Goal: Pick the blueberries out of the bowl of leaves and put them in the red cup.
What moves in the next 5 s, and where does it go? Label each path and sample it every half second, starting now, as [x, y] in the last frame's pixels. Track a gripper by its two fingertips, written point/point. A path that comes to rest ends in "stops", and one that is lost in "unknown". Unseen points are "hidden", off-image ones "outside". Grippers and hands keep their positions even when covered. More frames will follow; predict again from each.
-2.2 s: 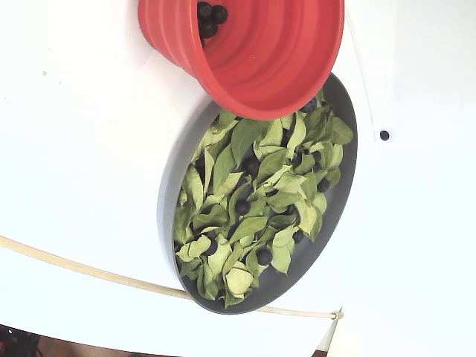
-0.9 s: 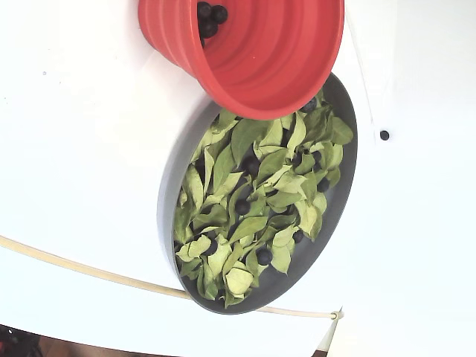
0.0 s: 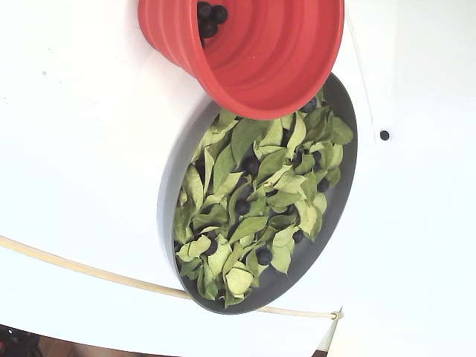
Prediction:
gripper: outside outside outside outside outside outside [353, 343]/[351, 338] [337, 322]/[333, 318] [317, 306]/[313, 302] [303, 292]/[298, 287] [295, 277]/[290, 273]

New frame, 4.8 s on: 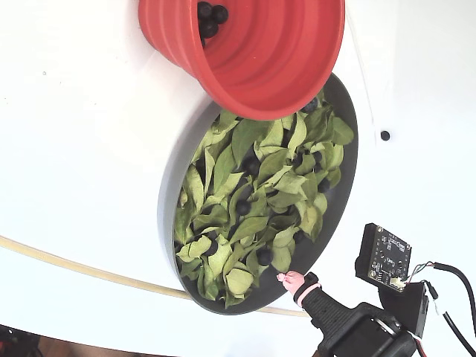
gripper: [298, 284]/[293, 279] [290, 268]/[285, 263] [278, 249]/[273, 244] [267, 239]/[261, 234] [257, 227]/[250, 221] [257, 214]/[250, 208] [254, 217]/[247, 211] [251, 212]/[243, 206] [245, 213]/[240, 209] [242, 215]/[240, 213] [245, 215]/[245, 215]

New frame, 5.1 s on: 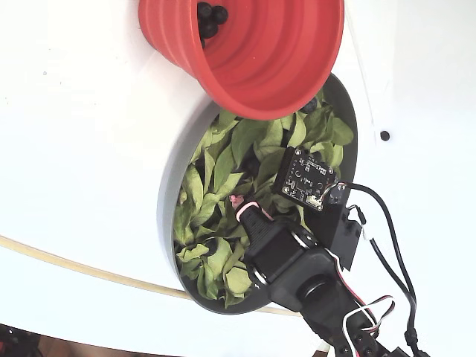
gripper: [245, 216]/[245, 216] [251, 220]/[251, 220] [270, 213]/[270, 212] [292, 193]/[292, 193] [304, 177]/[303, 177] [307, 154]/[307, 154] [311, 131]/[311, 131] [341, 106]/[340, 106] [342, 78]/[341, 77] [337, 67]/[323, 54] [353, 91]/[342, 80]

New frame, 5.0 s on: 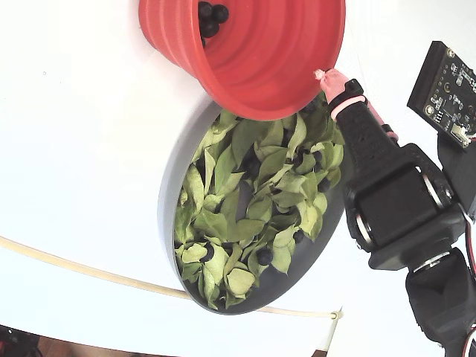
gripper: [353, 91]/[342, 80] [351, 115]/[341, 105] [360, 135]/[351, 126] [353, 154]/[344, 146] [338, 156]/[330, 148] [335, 142]/[327, 134] [336, 135]/[328, 126] [335, 126]/[327, 117] [324, 121]/[316, 113] [320, 115]/[311, 105] [320, 116]/[311, 106]

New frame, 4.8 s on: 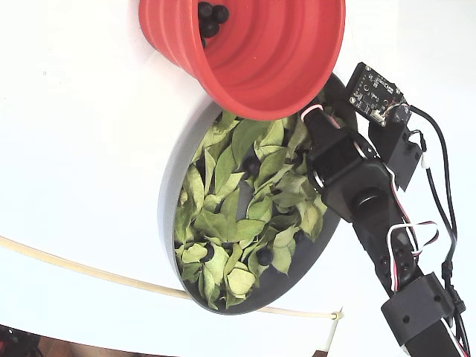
gripper: [321, 114]/[313, 104] [321, 114]/[312, 103] [323, 109]/[313, 98] [318, 109]/[308, 97] [316, 109]/[308, 100] [312, 111]/[307, 104] [310, 115]/[305, 108] [313, 119]/[308, 113] [324, 121]/[319, 115] [332, 124]/[327, 118] [341, 122]/[336, 115]

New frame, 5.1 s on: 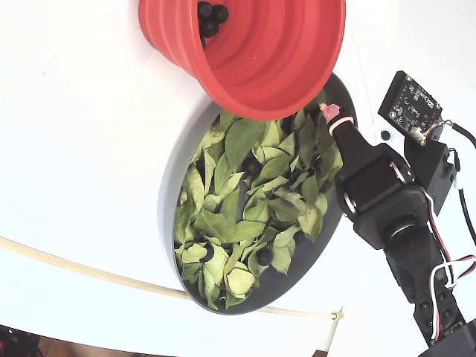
gripper: [346, 122]/[341, 116] [362, 111]/[357, 104] [380, 99]/[375, 92] [364, 79]/[358, 71] [383, 48]/[378, 39] [372, 36]/[365, 25] [359, 83]/[352, 73] [352, 121]/[344, 111] [348, 152]/[341, 143] [335, 173]/[328, 165] [326, 183]/[319, 175]

